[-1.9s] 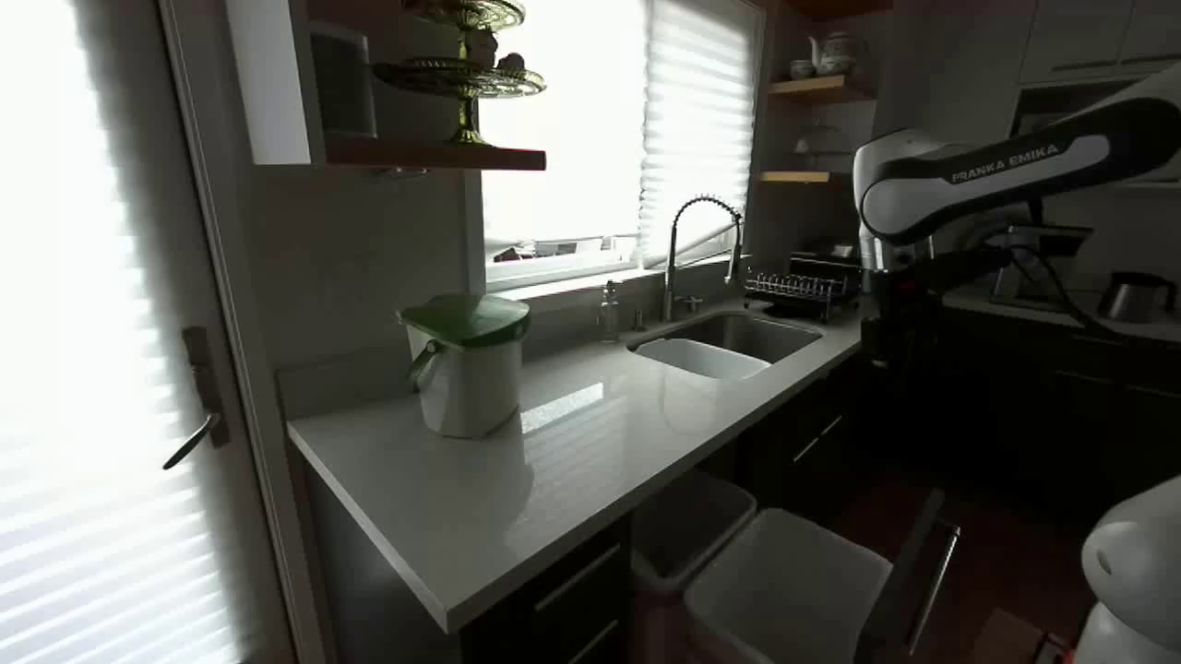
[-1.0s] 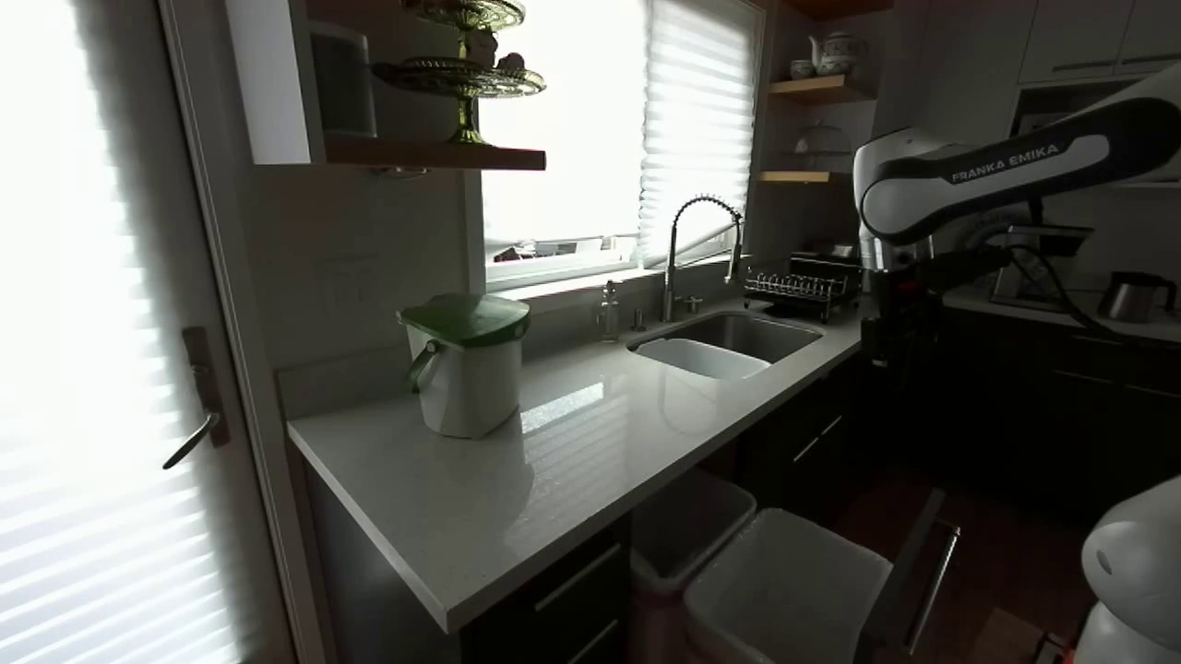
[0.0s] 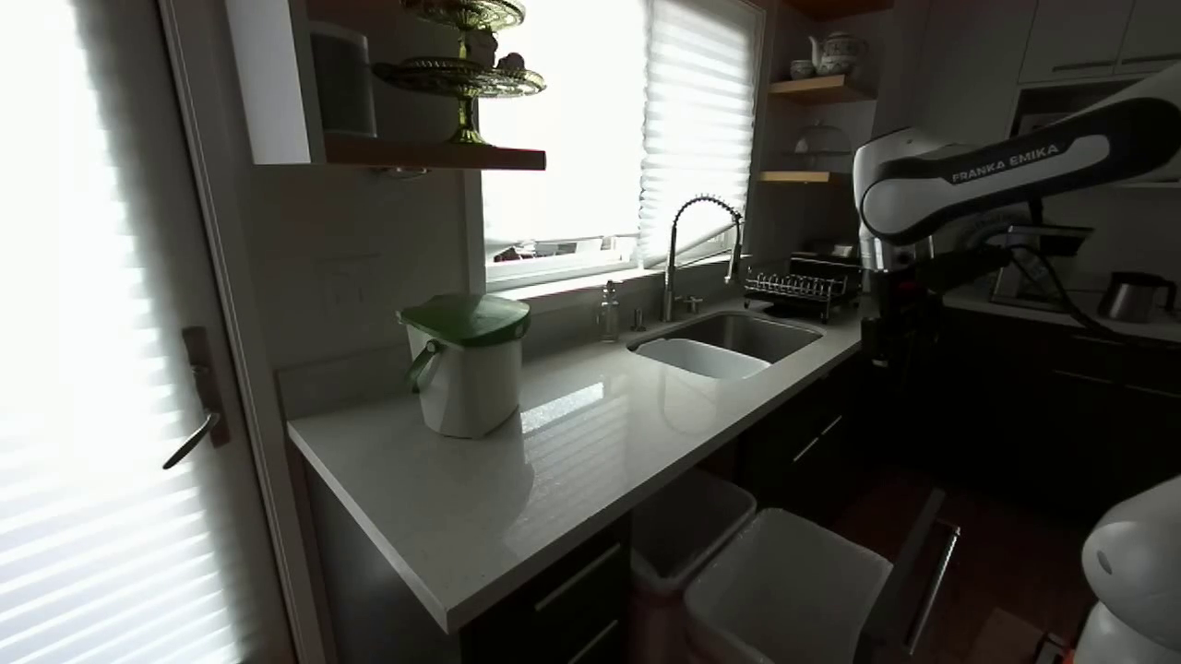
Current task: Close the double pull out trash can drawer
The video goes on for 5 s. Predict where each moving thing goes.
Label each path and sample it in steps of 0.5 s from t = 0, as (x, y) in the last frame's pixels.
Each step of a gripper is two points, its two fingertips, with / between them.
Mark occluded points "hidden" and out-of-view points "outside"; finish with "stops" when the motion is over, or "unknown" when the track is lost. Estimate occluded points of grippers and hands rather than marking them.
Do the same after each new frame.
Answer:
gripper: (927, 358)/(891, 379) (971, 373)/(944, 404) (991, 417)/(987, 445) (1000, 447)/(1014, 467) (993, 449)/(1007, 468) (987, 460)/(1000, 472) (955, 485)/(957, 487) (950, 491)/(950, 491) (960, 491)/(960, 491) (987, 494)/(987, 494) (959, 503)/(959, 503)

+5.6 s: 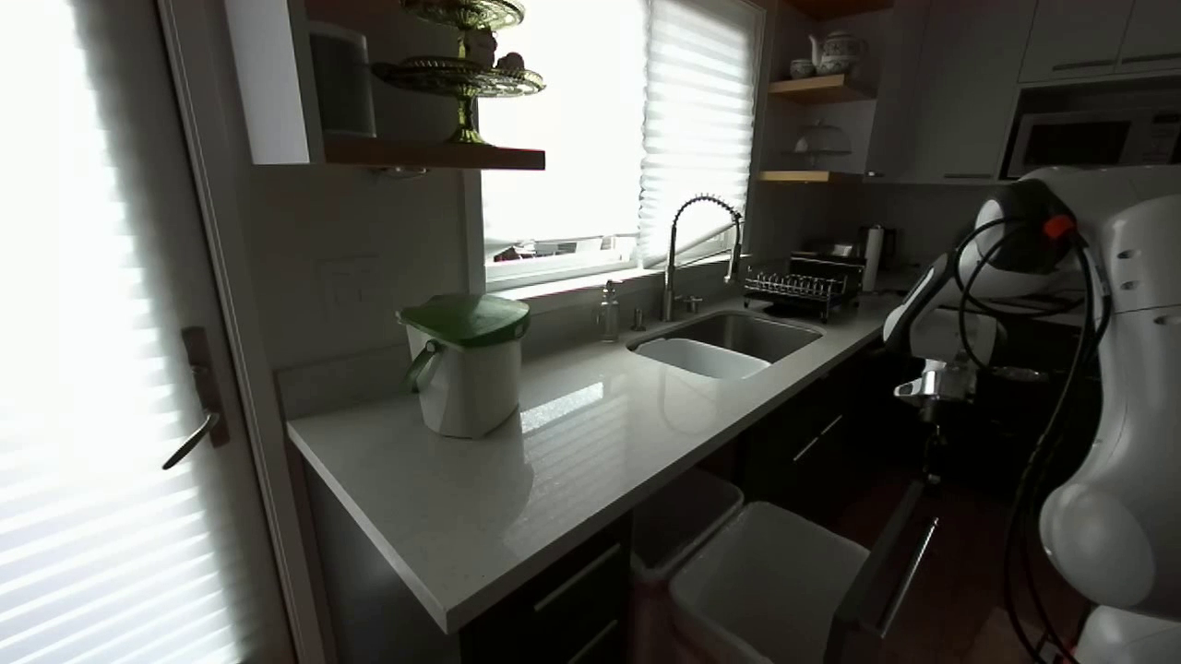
double pull-out trash can drawer: (781, 575) (757, 568) (753, 566) (753, 566) (753, 566) (753, 566) (753, 566) (753, 566) (738, 561) (709, 550) (684, 538)
gripper: (933, 497)/(933, 497) (883, 484)/(883, 484) (849, 476)/(849, 476) (894, 461)/(895, 461) (940, 473)/(940, 473) (927, 480)/(927, 480) (922, 480)/(922, 480) (901, 488)/(901, 488) (883, 486)/(883, 486) (833, 461)/(833, 461) (788, 443)/(788, 443)

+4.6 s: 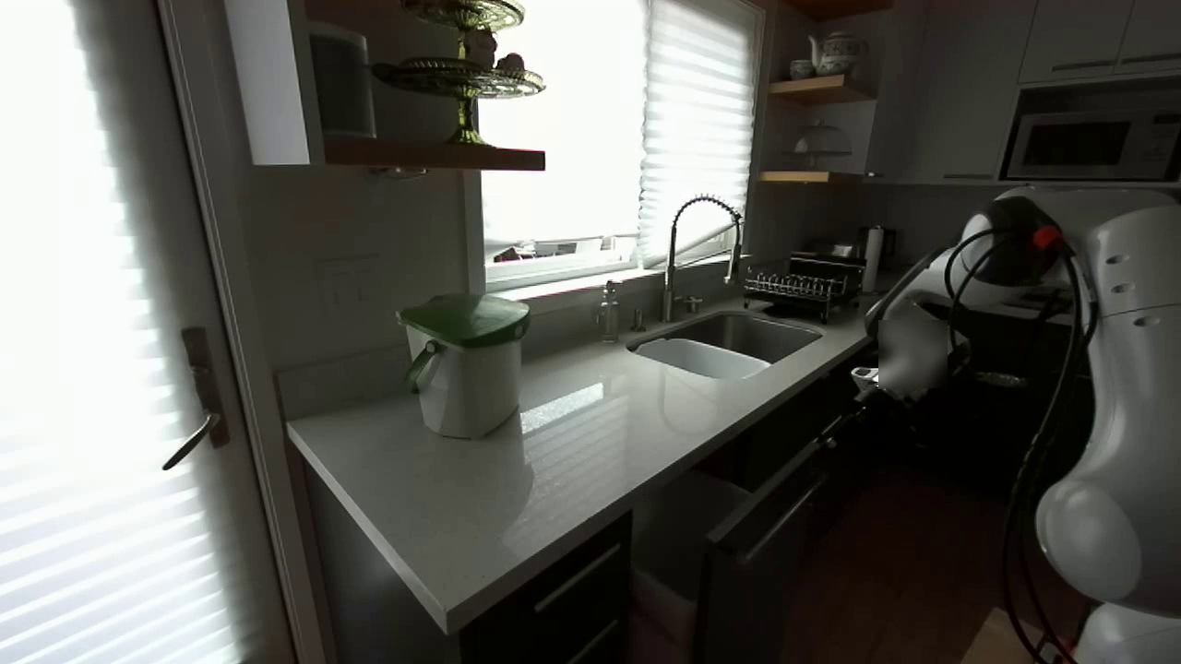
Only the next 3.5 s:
double pull-out trash can drawer: (703, 548) (680, 536) (671, 533) (668, 531) stops
gripper: (822, 456)/(822, 456) (783, 441)/(783, 441) (794, 442)/(794, 442) (818, 449)/(818, 449) (821, 483)/(821, 483) (831, 522)/(831, 522) (833, 512)/(825, 519) (831, 494)/(805, 506)

